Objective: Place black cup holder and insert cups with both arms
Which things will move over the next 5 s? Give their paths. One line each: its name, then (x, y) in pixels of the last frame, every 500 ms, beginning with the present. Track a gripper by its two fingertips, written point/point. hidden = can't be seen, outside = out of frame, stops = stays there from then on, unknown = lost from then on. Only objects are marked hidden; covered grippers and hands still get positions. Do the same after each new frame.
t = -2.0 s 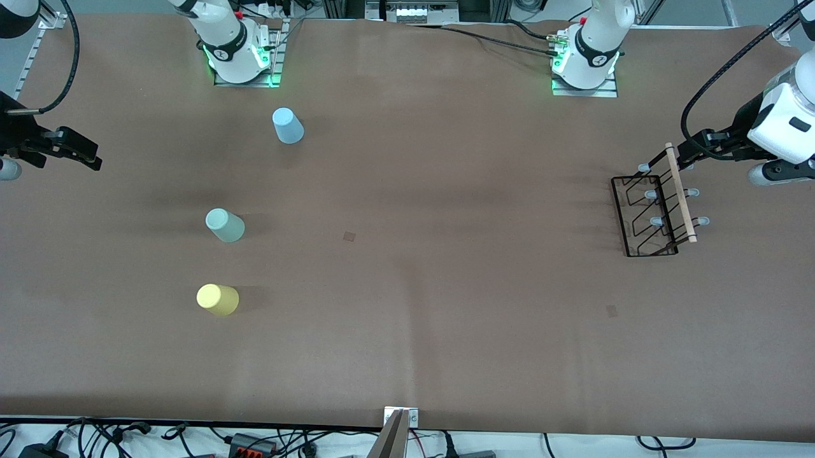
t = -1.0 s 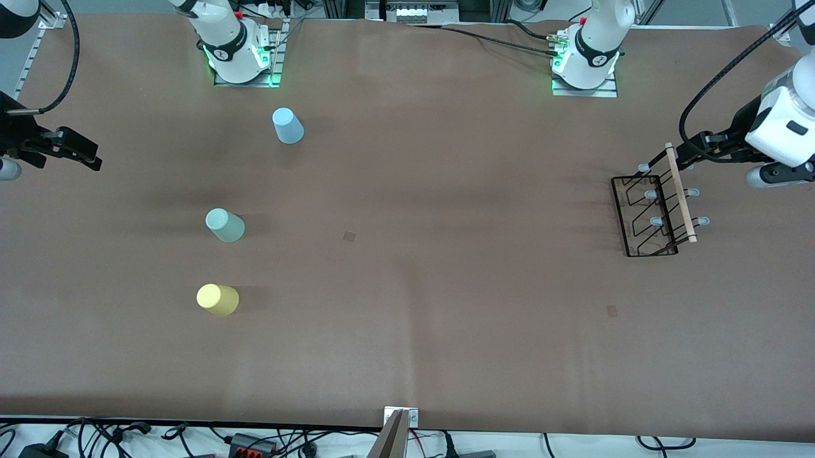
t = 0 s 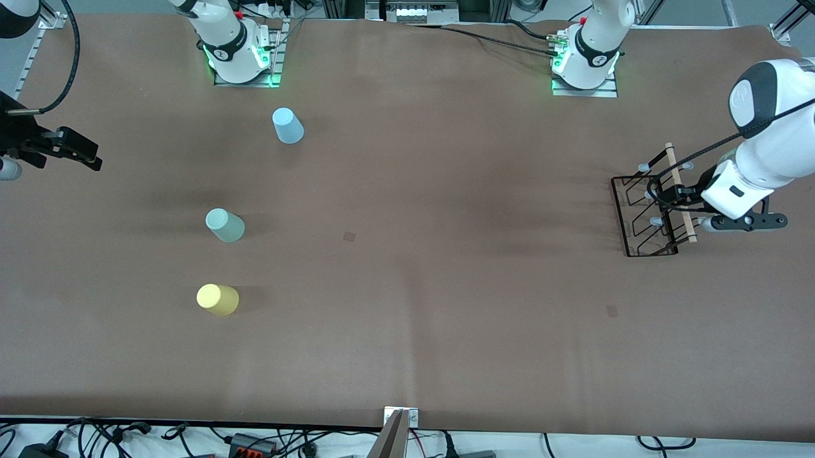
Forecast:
black wire cup holder: (657, 207) (657, 207) (657, 207) (657, 207) (657, 207) (657, 207) (658, 207) (653, 206) (618, 203) (554, 194) (498, 185)
robot's left gripper: (662, 208)/(704, 206) (669, 197)/(709, 196) (667, 192)/(701, 191) (667, 191)/(694, 190) (671, 191)/(686, 191) (674, 192)/(687, 192) (677, 192)/(684, 192) (676, 192)/(682, 192) (637, 190)/(643, 190) (566, 181)/(573, 181) (501, 171)/(508, 171)
robot's right gripper: (46, 164)/(97, 167) (54, 168)/(103, 170) (69, 178)/(116, 180) (113, 196)/(155, 196) (156, 214)/(195, 214) (179, 222)/(215, 221) (183, 225)/(218, 224) (192, 221)/(226, 220) (199, 221)/(232, 221) stops

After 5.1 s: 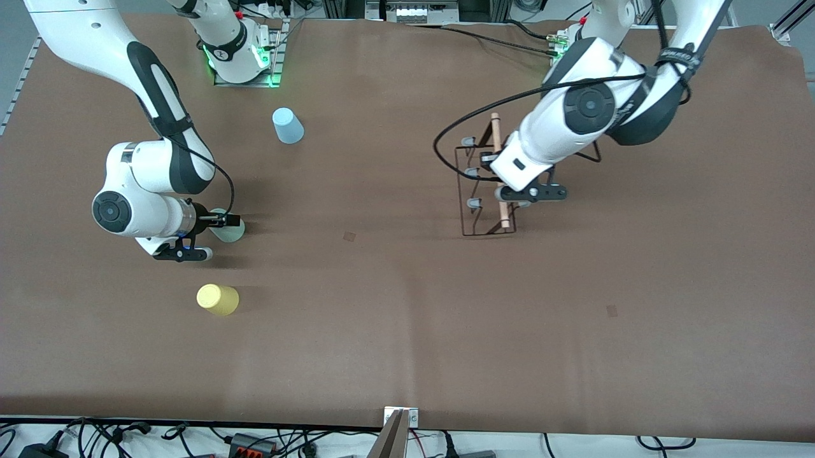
black wire cup holder: (489, 183) (456, 186) (441, 186) (433, 191) (426, 195) stops
pale green cup: (225, 225) (225, 226) (224, 228) (227, 229) (252, 226) (268, 221) (269, 220) (272, 216) (296, 195) (340, 166) (375, 153)
robot's left gripper: (494, 170)/(500, 170) (458, 172)/(465, 172) (439, 171)/(445, 171) (425, 177)/(431, 177) (422, 181)/(428, 181) (422, 182)/(428, 183) (418, 183)/(430, 183) (423, 187)/(443, 186) (465, 196)/(488, 194) (534, 195)/(562, 194) (604, 182)/(644, 178)
robot's right gripper: (203, 221)/(235, 222) (209, 222)/(231, 222) (201, 226)/(224, 226) (207, 224)/(232, 221) (232, 220)/(259, 217) (249, 214)/(275, 212) (249, 213)/(276, 211) (251, 210)/(278, 209) (275, 188)/(302, 187) (318, 159)/(345, 156) (352, 147)/(378, 142)

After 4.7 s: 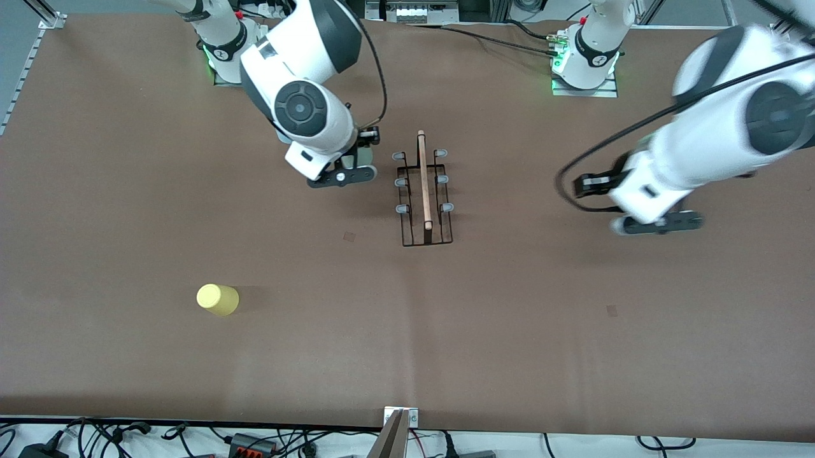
pale green cup: (360, 153) (387, 154) (394, 153) (398, 154) (399, 154) (401, 156) (402, 160) (401, 162) stops
robot's left gripper: (579, 192)/(610, 190) (602, 179)/(649, 174) (604, 176)/(651, 171) (611, 181)/(660, 172) (630, 175)/(676, 164) (633, 171)/(680, 161) (637, 173)/(684, 162) (644, 173)/(691, 162) stops
robot's right gripper: (338, 147)/(365, 144) (363, 150)/(389, 145) (371, 150)/(396, 145) (376, 150)/(401, 145) (377, 150)/(402, 145) (378, 151)/(403, 145) (384, 154)/(408, 148) (383, 156)/(407, 151) (383, 156)/(407, 151) (376, 157)/(413, 150) (343, 170)/(383, 167)

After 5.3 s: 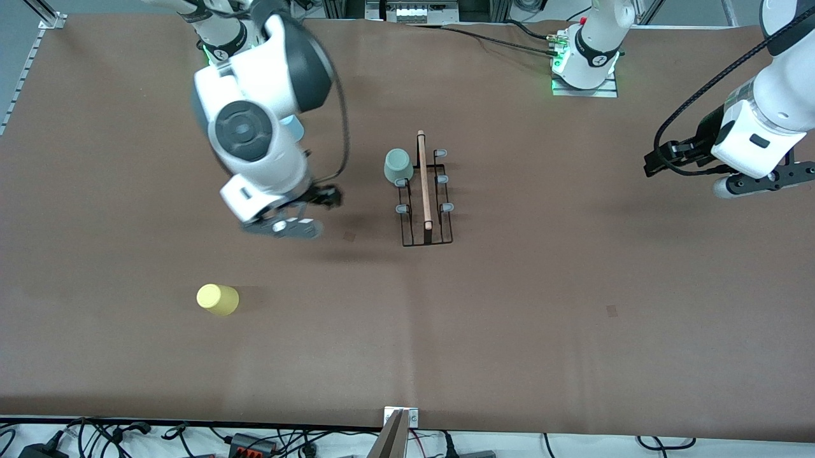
robot's left gripper: (648, 172)/(695, 163) (650, 171)/(696, 162) (658, 173)/(701, 163) (657, 174)/(700, 163) (665, 176)/(705, 168) (661, 176)/(702, 168) (661, 177)/(705, 170) (643, 175)/(688, 170) (571, 179)/(615, 179) (620, 188)/(663, 182) (663, 187)/(709, 178)
robot's right gripper: (283, 202)/(326, 206) (219, 260)/(259, 269) (192, 287)/(231, 287) (188, 289)/(226, 289) (177, 301)/(215, 303) (186, 301)/(222, 304) (188, 301)/(224, 302) (187, 302)/(222, 301) (193, 300)/(227, 300) (200, 301)/(224, 301) (200, 293)/(226, 292)

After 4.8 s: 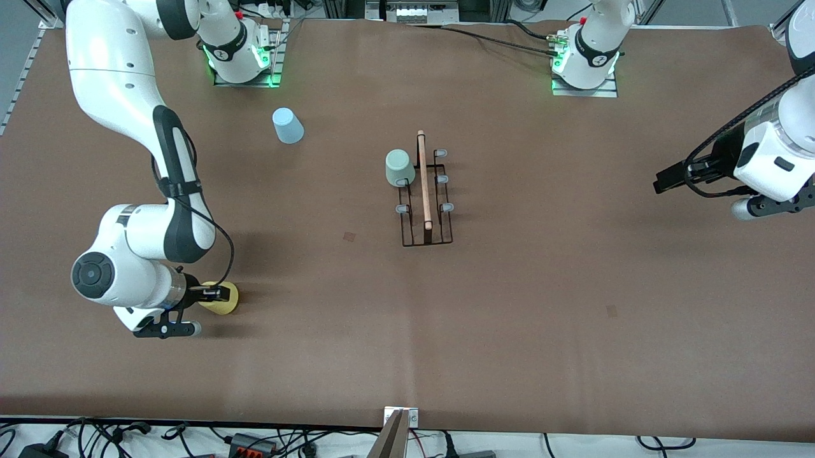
yellow cup: (218, 296) (236, 283) (321, 255) (389, 219) (406, 208) (406, 211) stops
robot's left gripper: (657, 188)/(702, 179) (670, 187)/(717, 178) (669, 187)/(715, 178) (666, 186)/(713, 178) (667, 186)/(713, 178) (674, 187)/(723, 179) stops
robot's right gripper: (200, 298)/(224, 297) (216, 286)/(243, 282) (306, 256)/(334, 251) (367, 217)/(395, 214) (384, 208)/(412, 206) (384, 211)/(412, 209) (385, 214)/(412, 213) (386, 218)/(412, 217) (383, 218)/(415, 216) (380, 216)/(419, 215) (325, 219)/(366, 223)

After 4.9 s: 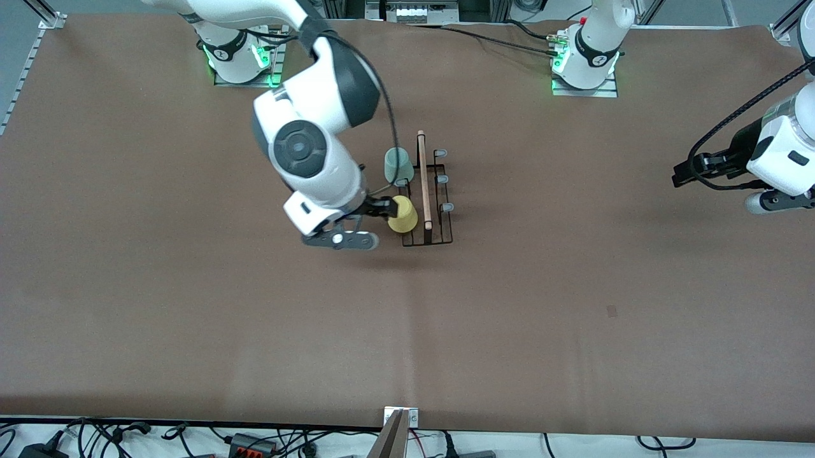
robot's right gripper: (342, 214)/(383, 217) (269, 240)/(310, 248) (211, 253)/(252, 266) (121, 249)/(162, 262) (52, 220)/(99, 226) (46, 205)/(94, 208) (55, 179)/(102, 182) (50, 164)/(98, 167) stops

